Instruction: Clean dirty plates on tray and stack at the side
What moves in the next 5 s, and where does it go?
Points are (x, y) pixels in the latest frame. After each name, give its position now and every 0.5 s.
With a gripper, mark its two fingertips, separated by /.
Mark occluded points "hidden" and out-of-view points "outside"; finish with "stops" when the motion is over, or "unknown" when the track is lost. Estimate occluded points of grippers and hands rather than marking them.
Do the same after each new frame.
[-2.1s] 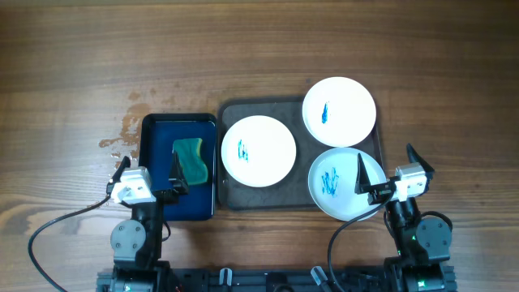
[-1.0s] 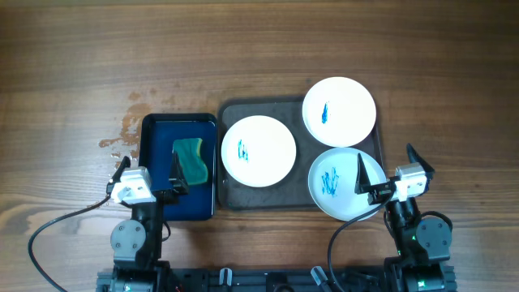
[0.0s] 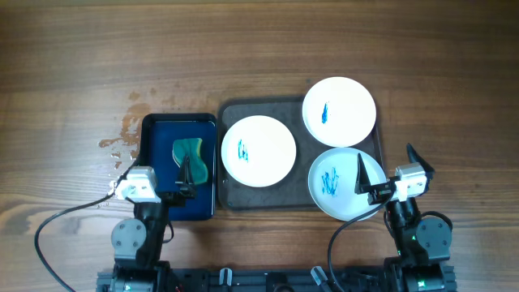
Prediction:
robot's left gripper: (143, 156)/(184, 156) (159, 144)/(196, 140) (164, 156)/(202, 143) (151, 150)/(191, 138) (151, 147)/(191, 135) (151, 144)/(191, 132) (151, 143)/(191, 131) (157, 136)/(182, 129) (167, 159)/(190, 153) (191, 158)/(194, 157) (193, 157)/(194, 156)
robot's right gripper: (360, 154)/(406, 145) (360, 154)/(406, 145) (360, 154)/(406, 145) (360, 154)/(406, 145) (334, 171)/(372, 148) (315, 146)/(342, 126) (290, 167)/(319, 151) (268, 160)/(297, 141) stops

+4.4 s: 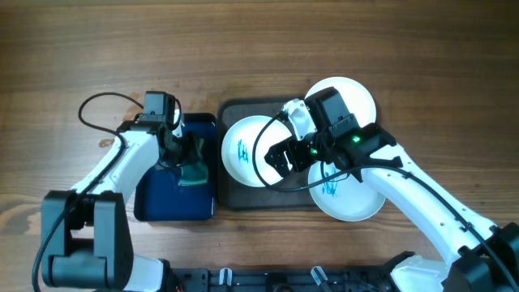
green and yellow sponge: (191, 161) (194, 161) (196, 161) (192, 160) (183, 159) hidden hidden (247, 153) (259, 158) (251, 158) (240, 159)
robot's left gripper: (184, 159)/(199, 155) (190, 158)/(196, 156) (191, 158)/(200, 155) (193, 153)/(193, 153) (168, 147)/(169, 147) (165, 146)/(165, 146) (173, 147)/(173, 147) (227, 139)/(227, 139) (265, 154)/(265, 154) (242, 153)/(243, 153) (223, 158)/(223, 158)
robot's right gripper: (267, 159)/(297, 142) (267, 159)/(297, 142) (267, 159)/(297, 142) (267, 159)/(297, 142) (272, 152)/(306, 139) (288, 146)/(304, 143) (294, 152)/(294, 152) (293, 151)/(294, 151) (293, 151)/(294, 151) (289, 152)/(289, 152) (286, 154)/(286, 154)

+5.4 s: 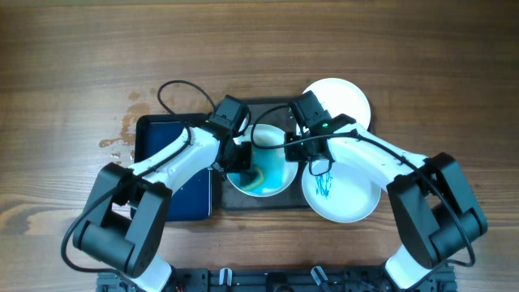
green and yellow sponge: (247, 170) (267, 166) (264, 146) (246, 150) (240, 171) (261, 173) (256, 168) (237, 161) (225, 161) (203, 163) (196, 164)
white plate with blue stain: (262, 161) (261, 157) (257, 149) (252, 155) (253, 165) (255, 163) (254, 160) (254, 160) (254, 157) (255, 152) (255, 148)
robot's left gripper: (245, 169)/(245, 169) (280, 163)/(280, 163) (258, 143)/(258, 143) (230, 143)/(230, 143) (233, 173)/(233, 173) (274, 165)/(274, 165) (253, 164)/(253, 164) (227, 157)/(227, 157) (225, 147)/(225, 147) (186, 150)/(186, 150) (184, 150)/(184, 150)
robot's right gripper: (294, 152)/(294, 152) (295, 151)/(295, 151) (291, 149)/(291, 149) (286, 152)/(287, 152) (287, 155)/(287, 155) (288, 155)/(288, 155) (289, 156)/(290, 156) (289, 155)/(289, 155) (289, 153)/(289, 152) (290, 137)/(290, 137) (290, 136)/(291, 136)

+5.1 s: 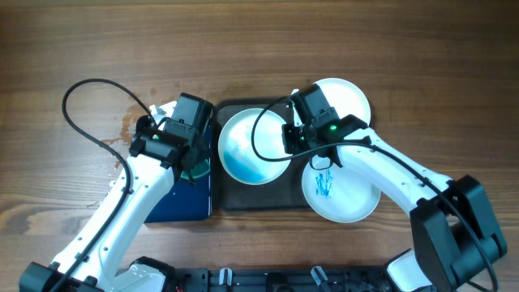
green and yellow sponge: (195, 164) (195, 164) (195, 164) (195, 164) (195, 164) (166, 162) (148, 149) (130, 135) (117, 131) (106, 135) (103, 136)
white plate with blue stain: (255, 147) (255, 147) (255, 147) (255, 147) (252, 141) (261, 140) (246, 138) (230, 135) (210, 135) (187, 137) (167, 128)
robot's left gripper: (184, 150)/(184, 150) (184, 150)/(184, 150) (184, 150)/(184, 150) (184, 150)/(184, 150) (183, 150)/(183, 150) (152, 151)/(152, 151) (130, 115)/(130, 115) (126, 112)/(126, 112) (88, 123)/(88, 123) (85, 126)/(85, 126) (85, 127)/(85, 127)
robot's right gripper: (290, 136)/(291, 136) (290, 136)/(291, 136) (290, 136)/(291, 136) (290, 136)/(291, 136) (288, 129)/(288, 129) (298, 125)/(298, 125) (300, 116)/(301, 116) (278, 108)/(278, 108) (242, 118)/(242, 117) (214, 118)/(214, 118) (189, 107)/(189, 107)

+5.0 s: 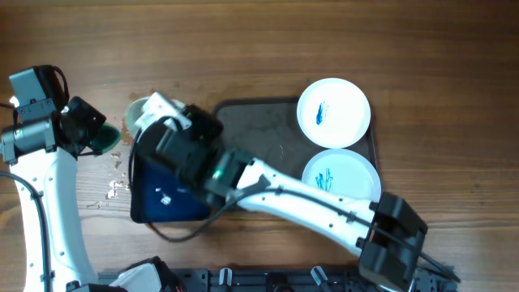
white plate with blue stain: (165, 127) (172, 124) (175, 124) (169, 111) (173, 110) (173, 111) (200, 103) (248, 88) (243, 110) (350, 58) (430, 91)
robot's right gripper: (186, 108)/(186, 108) (182, 100)/(182, 99) (182, 100)/(182, 100) (167, 95)/(167, 95) (163, 93)/(163, 93) (162, 95)/(162, 94) (209, 84)/(209, 84) (254, 67)/(254, 67) (273, 85)/(273, 85) (400, 57)/(400, 57) (496, 107)/(496, 107)

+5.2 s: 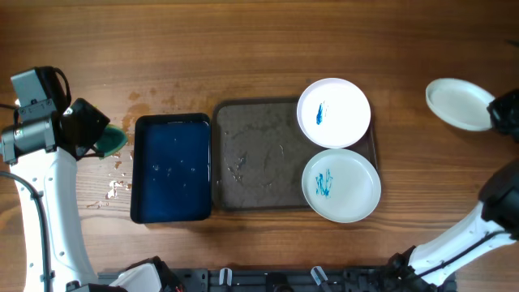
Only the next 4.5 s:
green and yellow sponge: (109, 140) (110, 141) (110, 142) (110, 142) (110, 142) (110, 142) (143, 135) (184, 146) (189, 159) (187, 163)
white plate with blue stain: (334, 113) (334, 113) (334, 113) (333, 112) (331, 111) (329, 109) (289, 130) (272, 138) (273, 141) (273, 143)
robot's left gripper: (92, 129)/(92, 129) (92, 130)/(92, 130) (93, 131)/(93, 131) (93, 132)/(93, 132) (93, 132)/(93, 132) (93, 132)/(93, 132) (117, 125)/(117, 125) (184, 133)/(184, 133) (182, 155)/(182, 155) (180, 154)/(180, 154)
robot's right gripper: (495, 126)/(495, 126) (465, 116)/(479, 134) (416, 72)/(437, 85) (366, 114)/(381, 120) (355, 120)/(369, 128) (358, 125)/(358, 125) (305, 134)/(306, 134) (305, 135)/(306, 135) (306, 138)/(307, 138) (307, 139)/(307, 139)

